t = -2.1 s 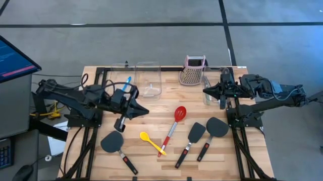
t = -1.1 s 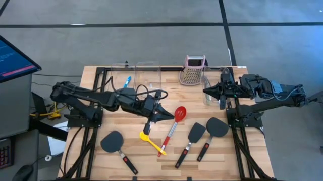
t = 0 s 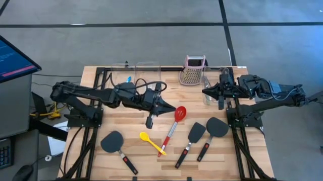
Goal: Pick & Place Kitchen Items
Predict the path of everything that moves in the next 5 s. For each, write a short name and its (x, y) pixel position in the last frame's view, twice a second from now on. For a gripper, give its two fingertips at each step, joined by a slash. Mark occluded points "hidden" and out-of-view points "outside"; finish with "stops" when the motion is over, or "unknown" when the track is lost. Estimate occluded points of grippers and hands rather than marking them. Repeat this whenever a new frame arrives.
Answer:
robot's left gripper: (176, 110)/(176, 110) (181, 123)/(181, 123) (174, 133)/(174, 133) (170, 133)/(170, 133) (171, 140)/(171, 140) (163, 139)/(162, 142) (156, 139)/(154, 144) (158, 140)/(156, 146) (154, 143)/(152, 149) (156, 145)/(154, 150) (156, 145)/(155, 149)

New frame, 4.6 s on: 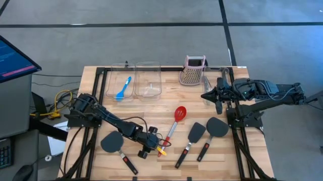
yellow spoon: (152, 143) (152, 144) (152, 144) (151, 132) (147, 112) (144, 100) (142, 96) (128, 71) (124, 66) (122, 71) (122, 75)
robot's left gripper: (156, 145)/(154, 150) (156, 145)/(155, 148) (155, 147)/(155, 148) (159, 136)/(159, 136) (153, 110)/(153, 110) (148, 97)/(148, 97) (146, 92)/(146, 92) (133, 69)/(133, 69) (127, 62)/(127, 62) (125, 65)/(125, 66) (124, 70)/(124, 70)
robot's right gripper: (201, 96)/(201, 96) (201, 96)/(201, 96) (201, 96)/(201, 96) (201, 96)/(201, 96) (201, 96)/(201, 96) (201, 96)/(201, 96) (200, 95)/(200, 95) (197, 89)/(197, 89) (198, 85)/(198, 85) stops

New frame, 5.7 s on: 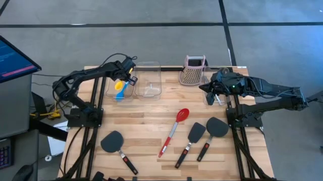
yellow spoon: (124, 79) (123, 86) stops
robot's left gripper: (126, 77)/(126, 77) (124, 85)/(125, 85) (124, 83)/(126, 84) (125, 73)/(127, 73) (126, 66)/(127, 66) (136, 75)/(136, 75) (138, 85)/(139, 85) (139, 91)/(139, 91) (142, 101)/(142, 101) (144, 106)/(144, 106) (144, 106)/(144, 106)
robot's right gripper: (199, 87)/(199, 87) (199, 87)/(199, 87) (199, 87)/(199, 87) (199, 86)/(199, 86) (198, 86)/(198, 86) (198, 85)/(198, 85) (197, 83)/(197, 83) (194, 86)/(194, 86) (191, 96)/(191, 96) (191, 103)/(191, 103) (189, 99)/(189, 99)

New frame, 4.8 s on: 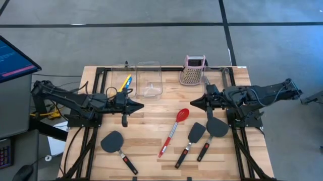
robot's right gripper: (190, 103)/(190, 103) (185, 104)/(185, 104) (185, 108)/(185, 108) (197, 107)/(197, 107) (185, 110)/(185, 110) (185, 112)/(185, 112) (182, 114)/(182, 114) (193, 115)/(193, 115) (208, 129)/(208, 129) (212, 134)/(212, 134) (196, 138)/(196, 138)

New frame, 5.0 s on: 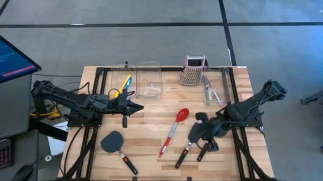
narrow black spatula: (191, 143) (191, 143) (191, 143) (191, 143) (193, 140) (194, 124) (187, 104) (185, 100) (182, 97) stops
robot's left gripper: (144, 108)/(144, 108) (144, 108)/(144, 108) (144, 108)/(144, 108) (144, 108)/(144, 108) (144, 108)/(144, 108) (144, 108)/(144, 108) (144, 107)/(144, 108) (144, 105)/(144, 105) (146, 98)/(146, 101) (157, 105)/(158, 108) (163, 106)/(164, 109)
robot's right gripper: (196, 138)/(196, 138) (190, 142)/(189, 138) (191, 150)/(186, 143) (190, 151)/(186, 145) (189, 145)/(188, 143) (188, 129)/(187, 127) (176, 100)/(177, 98) (177, 98)/(178, 95) (177, 97)/(177, 95) (175, 96)/(175, 95) (174, 97)/(173, 96)

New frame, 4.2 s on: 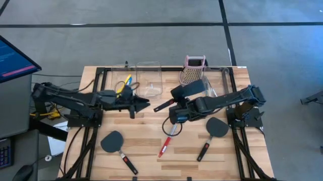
narrow black spatula: (182, 96) (181, 95) (181, 95) (180, 95) (180, 95) (181, 94) (179, 88) (175, 79) (172, 69) (175, 77) (179, 83)
robot's left gripper: (149, 101)/(150, 104) (159, 106)/(160, 109) (164, 107)/(166, 109) (167, 107)/(169, 109) (168, 108)/(168, 108) (168, 108)/(168, 108) (167, 100)/(167, 100) (165, 93)/(165, 93) (159, 87)/(159, 88) (161, 94)/(161, 94) (165, 101)/(165, 102)
robot's right gripper: (176, 97)/(175, 95) (175, 96)/(174, 95) (174, 97)/(173, 96) (174, 97)/(173, 96) (174, 98)/(173, 96) (176, 96)/(172, 90) (180, 91)/(179, 84) (191, 92)/(191, 92) (193, 99)/(193, 99) (192, 94)/(192, 94) (186, 89)/(187, 87)

